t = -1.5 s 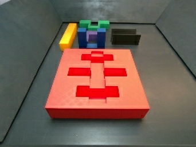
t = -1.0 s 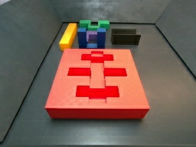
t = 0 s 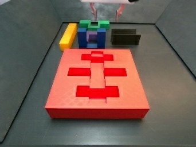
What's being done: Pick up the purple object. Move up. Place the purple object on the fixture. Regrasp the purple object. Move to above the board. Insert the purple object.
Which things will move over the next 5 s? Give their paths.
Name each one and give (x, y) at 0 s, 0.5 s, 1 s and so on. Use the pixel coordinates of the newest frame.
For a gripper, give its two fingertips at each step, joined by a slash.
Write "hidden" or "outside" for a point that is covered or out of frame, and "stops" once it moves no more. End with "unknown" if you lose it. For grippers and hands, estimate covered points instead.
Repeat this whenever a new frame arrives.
gripper: (116, 20)/(96, 19) (116, 30)/(96, 29) (114, 37)/(95, 36) (113, 41)/(94, 40) (112, 41)/(93, 40) (112, 41)/(93, 40) (111, 41)/(93, 40) (107, 44)/(96, 43) (105, 44)/(97, 44) stops

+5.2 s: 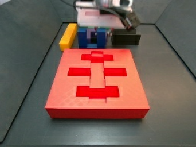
purple U-shaped block: (94, 35) (101, 27) (107, 20) (114, 14) (121, 11) (127, 18) (129, 24) (130, 29) (131, 31) stops
gripper: (107, 39)/(99, 39) (107, 33)/(98, 33) (119, 22)/(109, 22) (128, 12)/(118, 13) (136, 8)/(125, 8) (141, 14)/(131, 15) (142, 19)/(133, 20) (145, 26)/(136, 26) (152, 26)/(131, 28) (158, 14)/(137, 16) (166, 3)/(142, 4)

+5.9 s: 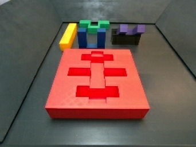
gripper: outside outside outside (171, 4)/(147, 6) (169, 9)/(146, 12) (165, 17)/(142, 20) (159, 25)/(138, 26) (154, 28)/(135, 29) (148, 29)/(139, 30) stops

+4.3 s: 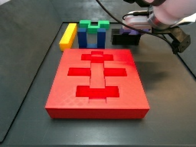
purple U-shaped block: (134, 31) (133, 30) (133, 31) (140, 4) hidden hidden hidden hidden hidden (91, 0) (102, 9)
gripper: (148, 30)/(139, 30) (147, 29)/(138, 29) (146, 30)/(138, 30) outside/(146, 0) outside outside outside outside outside outside outside

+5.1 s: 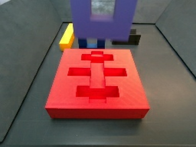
purple U-shaped block: (104, 11) (99, 37) (102, 49) (105, 61) (108, 73) (108, 70) (102, 72) (98, 76) (100, 76) (98, 71) (94, 64)
gripper: outside (130, 25)/(108, 24) (123, 51)/(102, 52) (134, 63)/(114, 64) (133, 64)/(115, 65) (135, 61)/(117, 62) (127, 65)/(109, 65) (124, 69)/(106, 69) (127, 69)/(109, 69) (123, 65)/(105, 64) (111, 61)/(92, 60)

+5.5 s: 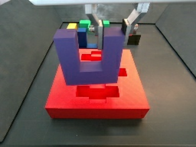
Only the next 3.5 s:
purple U-shaped block: (90, 57) (99, 67) (105, 72) (103, 73) (102, 75) (101, 79) (100, 85) (99, 88)
gripper: (122, 45)/(100, 45) (127, 58)/(107, 60) (132, 62)/(113, 63) (128, 65)/(109, 65) (127, 68)/(109, 68) (123, 69)/(105, 69) (123, 76)/(106, 75) (122, 83)/(106, 83)

